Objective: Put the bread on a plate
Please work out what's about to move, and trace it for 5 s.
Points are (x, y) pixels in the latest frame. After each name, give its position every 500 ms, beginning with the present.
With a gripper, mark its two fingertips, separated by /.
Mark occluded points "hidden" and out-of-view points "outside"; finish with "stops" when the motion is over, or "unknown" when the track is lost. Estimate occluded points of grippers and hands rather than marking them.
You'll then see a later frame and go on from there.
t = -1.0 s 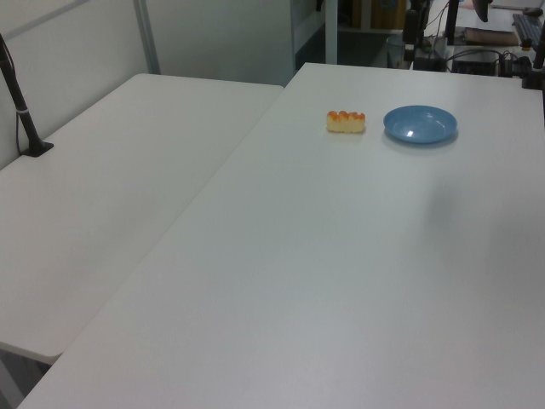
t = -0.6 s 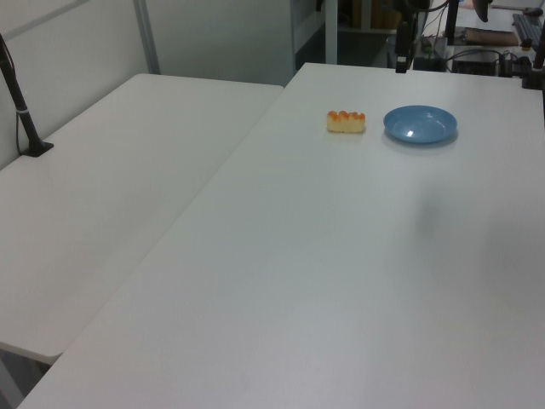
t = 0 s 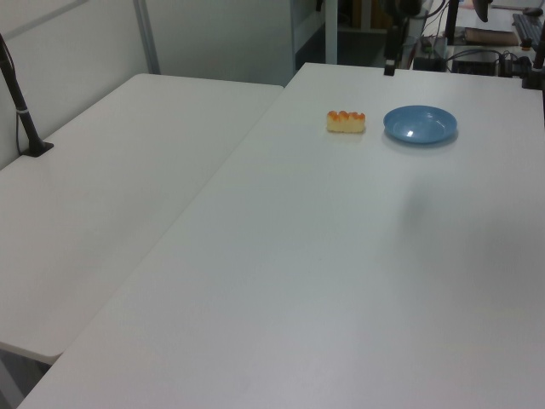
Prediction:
golden bread loaf: (346, 122) (346, 122) (346, 122) (346, 122) (344, 121) (351, 98) (400, 97) (422, 117) (430, 124) stops
gripper: (397, 60)/(390, 74) (371, 78)/(358, 94) (361, 95)/(347, 112) (359, 111)/(346, 129) (352, 122)/(343, 134) (357, 100)/(351, 108) (408, 98)/(404, 106) (433, 115)/(430, 124) (436, 104)/(430, 119) (413, 66)/(402, 80) (404, 46)/(397, 62)

